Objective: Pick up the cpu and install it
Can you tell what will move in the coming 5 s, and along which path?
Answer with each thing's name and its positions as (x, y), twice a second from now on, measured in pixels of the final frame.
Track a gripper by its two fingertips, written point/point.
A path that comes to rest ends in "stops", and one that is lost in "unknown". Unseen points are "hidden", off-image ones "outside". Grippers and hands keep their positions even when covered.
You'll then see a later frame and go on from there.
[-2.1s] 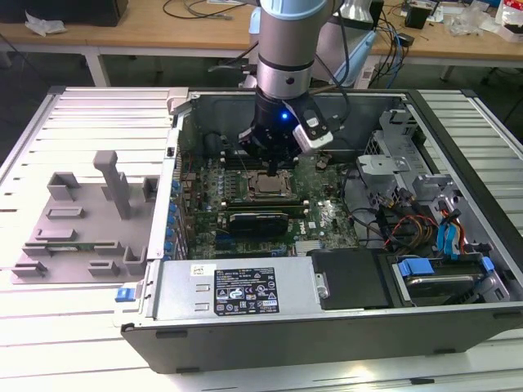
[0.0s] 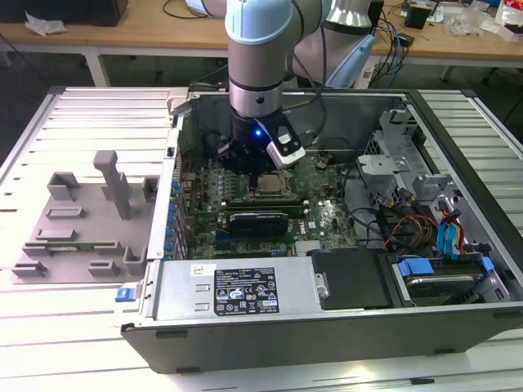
gripper: (253, 186)/(253, 186) (253, 186)/(253, 186) (253, 187)/(253, 187) (254, 184)/(253, 184) (254, 177)/(254, 177) (258, 177)/(258, 177) (269, 177)/(268, 177) stops

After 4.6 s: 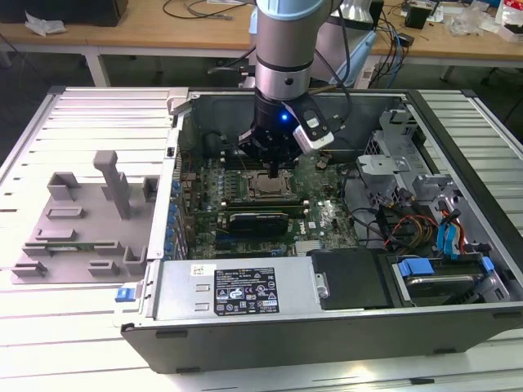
gripper: (272, 176)/(272, 176) (272, 176)/(272, 176) (269, 176)/(268, 176) (263, 176)/(263, 176) (258, 176)/(258, 176) (258, 173)/(257, 173) (258, 168)/(258, 168) (258, 166)/(258, 166) (250, 166)/(249, 166) (239, 166)/(238, 166) (233, 162)/(232, 162)

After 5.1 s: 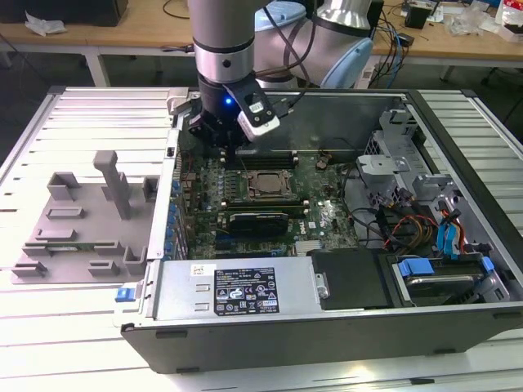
thin metal CPU socket lever: (242, 161) (242, 161) (242, 161) (242, 161) (243, 160) (247, 159) (256, 159) (263, 162) stops
gripper: (232, 161)/(231, 161) (230, 155)/(229, 155) (228, 148)/(228, 148) (228, 150)/(228, 150) (233, 151)/(232, 151) (240, 151)/(239, 151) (253, 151)/(253, 151) (256, 152)/(256, 152) (257, 154)/(256, 154) stops

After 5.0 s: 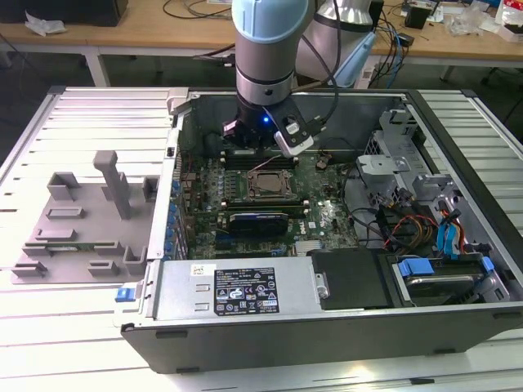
gripper: (259, 157)/(259, 157) (259, 159)/(259, 159) (259, 162)/(259, 162) (261, 163)/(261, 163) (264, 164)/(263, 164) stops

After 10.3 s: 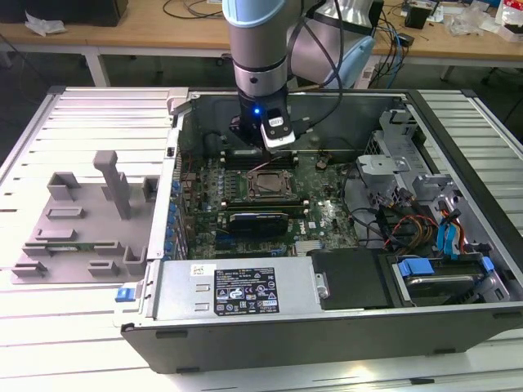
gripper: (268, 160)/(268, 160) (268, 164)/(268, 164) (268, 165)/(268, 165) (268, 166)/(268, 166) (270, 166)/(269, 166) (269, 165)/(268, 165) (269, 167)/(269, 167) (269, 170)/(269, 170) (269, 171)/(269, 171) (271, 171)/(270, 171) (274, 171)/(273, 171)

